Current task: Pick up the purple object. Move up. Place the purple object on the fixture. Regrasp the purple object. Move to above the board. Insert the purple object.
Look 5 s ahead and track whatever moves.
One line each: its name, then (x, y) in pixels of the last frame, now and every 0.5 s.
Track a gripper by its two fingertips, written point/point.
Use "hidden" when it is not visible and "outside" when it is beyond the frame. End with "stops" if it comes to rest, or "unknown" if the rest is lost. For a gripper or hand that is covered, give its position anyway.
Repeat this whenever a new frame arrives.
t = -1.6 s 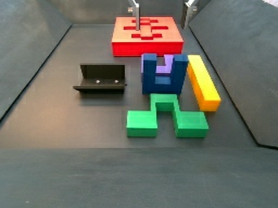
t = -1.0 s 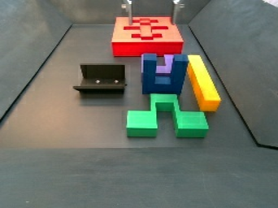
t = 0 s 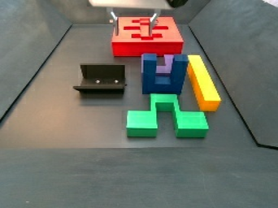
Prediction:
purple U-shaped block: (158, 68) (158, 68) (158, 68) (158, 68) (158, 68) (158, 66) (159, 65) (160, 64) (161, 61) (158, 48) (147, 32)
gripper: (117, 33)/(147, 35) (119, 44)/(147, 45) (125, 51)/(152, 51) (130, 55)/(157, 55) (132, 58)/(157, 57) (140, 58)/(151, 58) (140, 56)/(152, 56) (142, 56)/(153, 55) (140, 53)/(152, 53) (140, 40)/(152, 40) (126, 23)/(139, 23)

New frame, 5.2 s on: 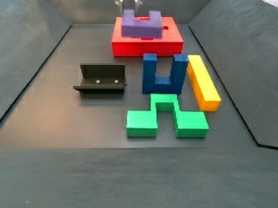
purple U-shaped block: (142, 24) (127, 18) (112, 12) (103, 7) (96, 6) (91, 7) (89, 12) (88, 19) (88, 32) (89, 47) (93, 54)
gripper: (120, 14)/(134, 14) outside/(119, 1) outside outside outside outside outside (61, 2)/(78, 2) (61, 16)/(77, 16) (65, 34)/(80, 33) (69, 41)/(84, 41)

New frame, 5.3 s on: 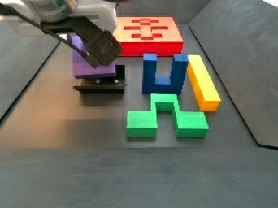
purple U-shaped block: (94, 57) (96, 59) (97, 61) (96, 64) (93, 67) stops
gripper: (70, 43)/(85, 43) (71, 45)/(86, 44) (73, 47)/(87, 47) (64, 48)/(97, 47) (60, 45)/(93, 42) (58, 48)/(91, 43) (59, 50)/(91, 43) (62, 52)/(94, 44) (67, 49)/(98, 42) (63, 40)/(94, 35) (55, 34)/(85, 35)

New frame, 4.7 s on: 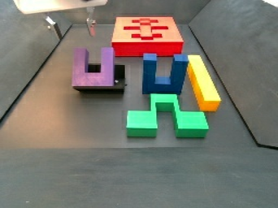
gripper: (59, 37)/(89, 34) (56, 34)/(85, 37) (62, 33)/(89, 36) (68, 33)/(95, 34) (75, 34)/(103, 31) (72, 33)/(101, 31) (58, 27)/(90, 27) (47, 23)/(82, 28) (56, 35)/(89, 39) (54, 36)/(88, 41) (55, 37)/(89, 42)

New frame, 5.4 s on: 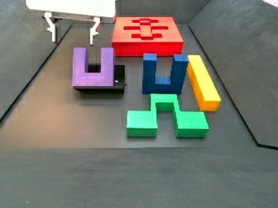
purple U-shaped block: (93, 67) (93, 67) (93, 67) (93, 67) (93, 67) (95, 67) (97, 67) (98, 67) (98, 67) (96, 60) (90, 33)
gripper: (55, 42)/(89, 44) (57, 45)/(90, 46) (59, 48)/(92, 49) (62, 53)/(94, 54) (65, 55)/(97, 56) (67, 54)/(98, 55) (69, 56)/(100, 56) (77, 56)/(91, 56) (78, 56)/(92, 56) (78, 55)/(91, 55) (77, 53)/(91, 53)

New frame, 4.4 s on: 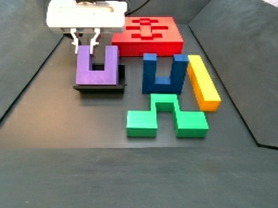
purple U-shaped block: (97, 66) (91, 39) (85, 12) hidden hidden hidden hidden hidden hidden (139, 0) (141, 2)
gripper: (77, 54)/(91, 55) (78, 54)/(92, 54) (65, 7)/(81, 7) outside outside outside outside outside outside outside outside

